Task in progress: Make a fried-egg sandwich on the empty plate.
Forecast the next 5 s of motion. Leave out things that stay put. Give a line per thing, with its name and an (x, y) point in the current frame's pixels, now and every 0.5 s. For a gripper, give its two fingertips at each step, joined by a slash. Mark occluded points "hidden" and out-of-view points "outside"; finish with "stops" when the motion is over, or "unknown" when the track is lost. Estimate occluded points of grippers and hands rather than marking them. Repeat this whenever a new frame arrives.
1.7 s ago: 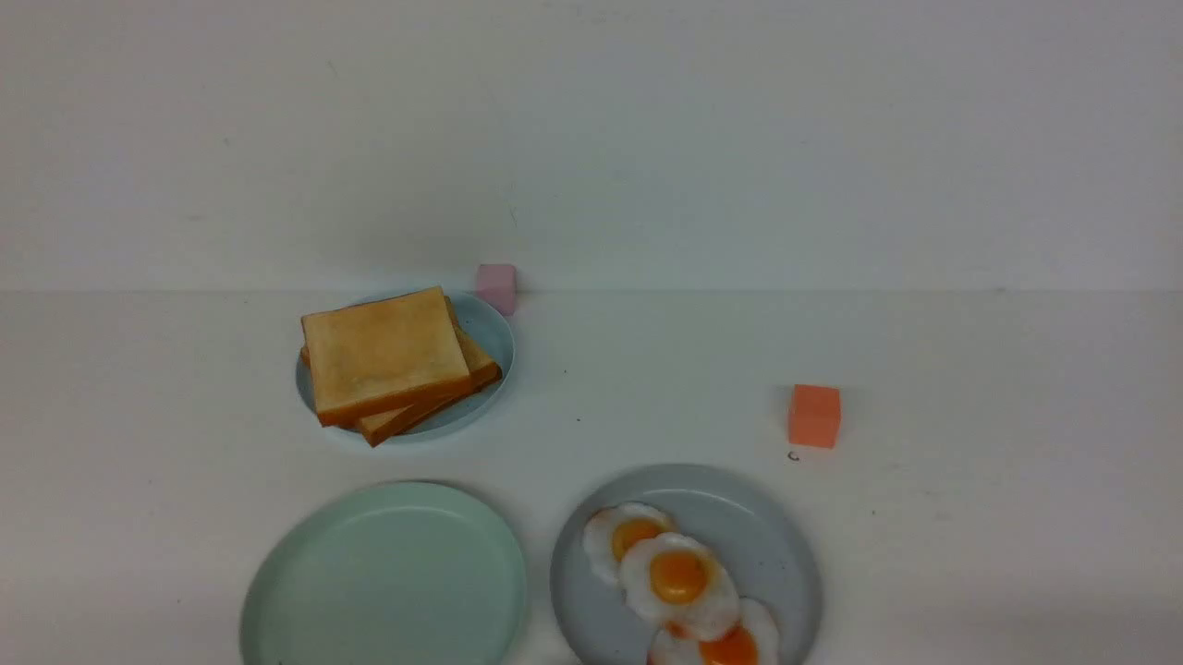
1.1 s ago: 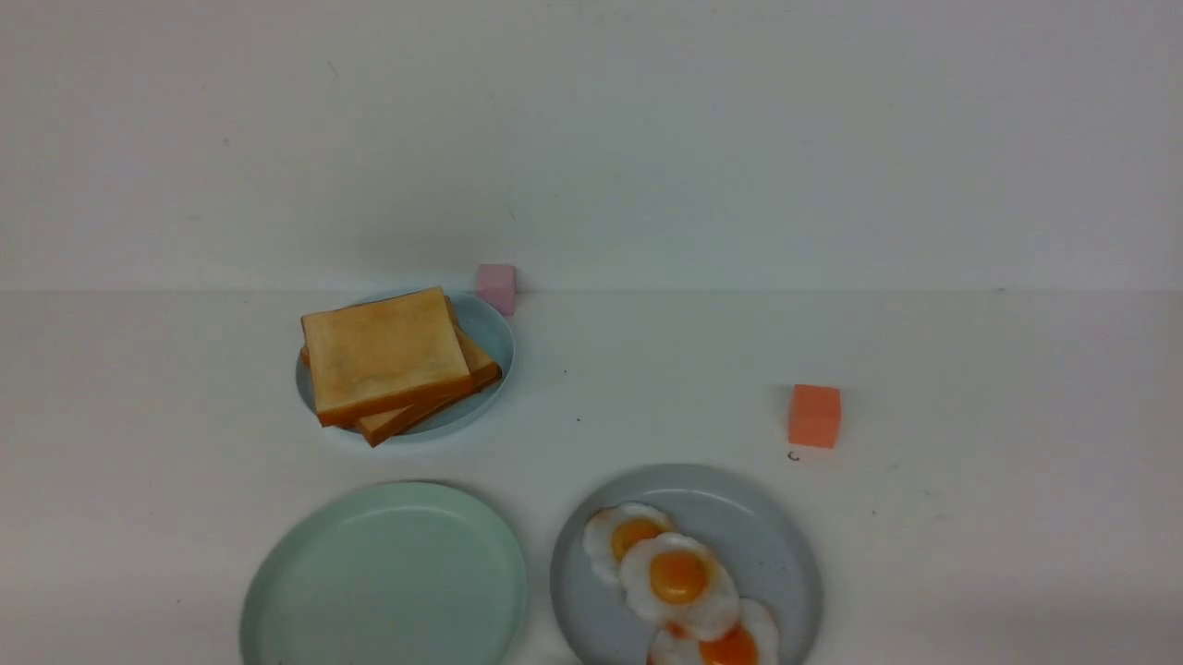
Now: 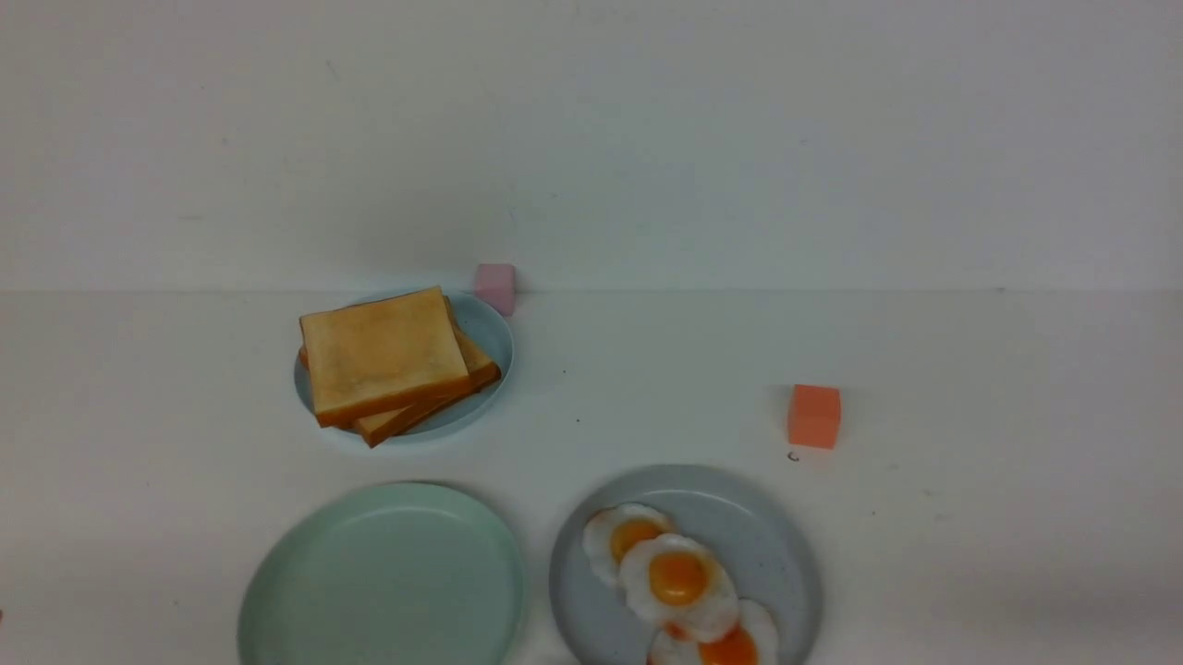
toast slice: (384, 357) (384, 357) (384, 357) (384, 357) (384, 357) (384, 357) (386, 349) (388, 336) (391, 468) (384, 602) (383, 600)
robot's left gripper: outside outside outside (209, 443)/(248, 417) (265, 404)/(313, 389) (270, 401)/(322, 376) (336, 397)/(365, 375) (326, 369)/(330, 367) (303, 549)/(308, 546) (297, 646)/(302, 643) (287, 636)/(322, 617)
robot's right gripper: outside outside outside (972, 651)/(1007, 639) (913, 615)/(942, 598) (911, 632)/(940, 615) (914, 649)/(943, 630) (914, 647)/(943, 629) (897, 587)/(928, 571) (824, 543)/(861, 537) (697, 543)/(733, 537)

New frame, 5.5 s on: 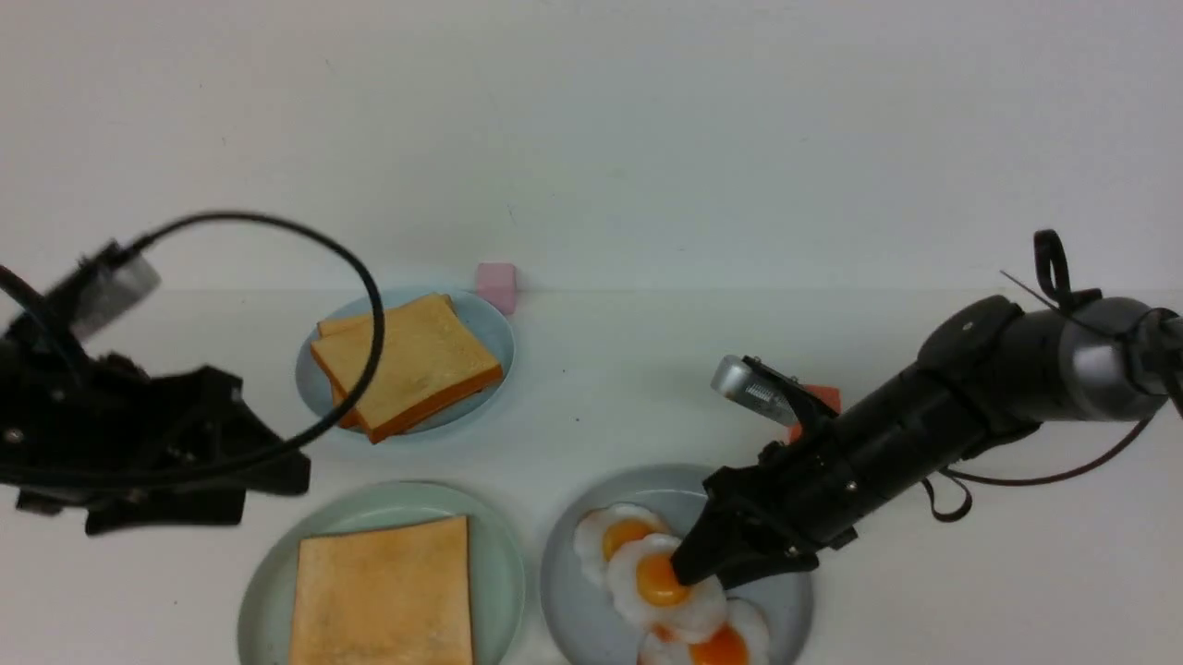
toast slice: (407, 368) (407, 368) (407, 368) (407, 368) (407, 368) (408, 367) (407, 361) (401, 434) (411, 569) (401, 576) (401, 576)
fried egg: (665, 587) (570, 593) (474, 599) (397, 604) stops
robot's left gripper: (245, 507)/(303, 479) (204, 604)/(218, 608) (147, 656)/(147, 656) (179, 600)/(179, 600) (336, 395)/(340, 391) (331, 392)/(370, 364) (356, 391)/(359, 389) (308, 475)/(311, 473) (338, 583)/(343, 581) (260, 586)/(314, 566) (354, 640)/(366, 642)
robot's right gripper: (675, 575)/(705, 581) (697, 564)/(706, 566) (438, 540)/(448, 539) (437, 542)/(496, 520) (673, 324)/(744, 275) (782, 492)/(841, 422) (788, 507)/(850, 441) (787, 538)/(843, 463) (783, 539)/(838, 466) (813, 515)/(816, 511) (967, 644)/(967, 643)

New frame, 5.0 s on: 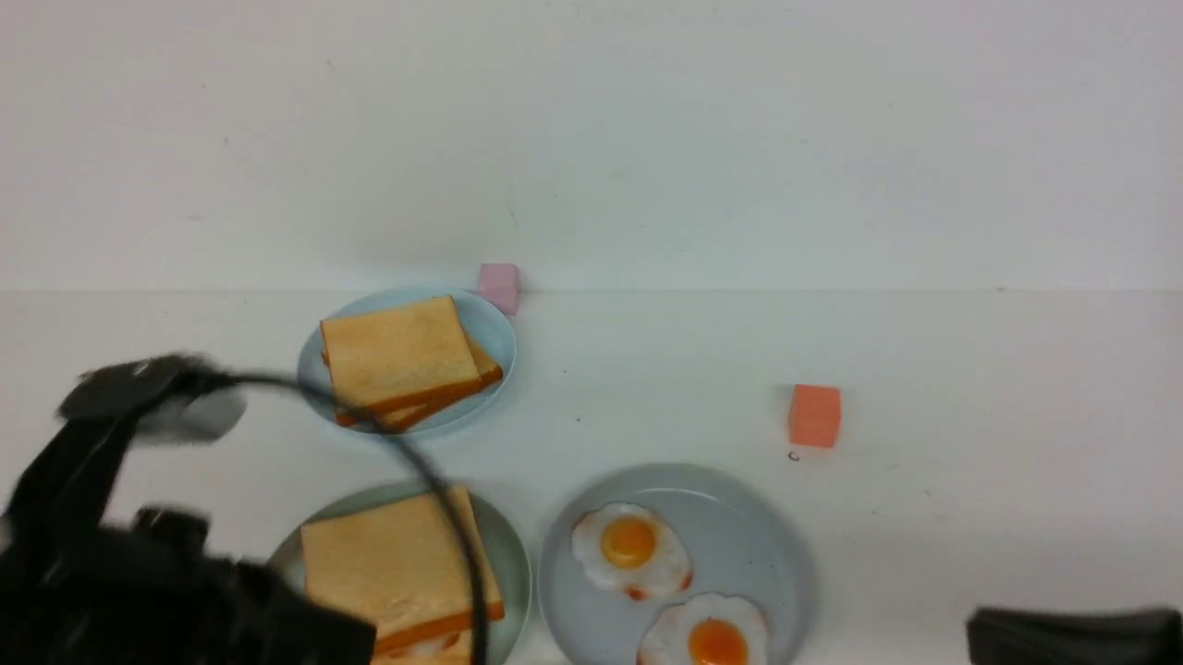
robot's left gripper: (354, 640)/(366, 642) outside outside outside outside stops
robot's right gripper: (967, 644)/(967, 643) (1032, 649)/(1033, 648) (1032, 648)/(1034, 645) (1031, 649)/(1035, 645) (1030, 650)/(1036, 643) (1029, 650)/(1037, 642) outside outside stops

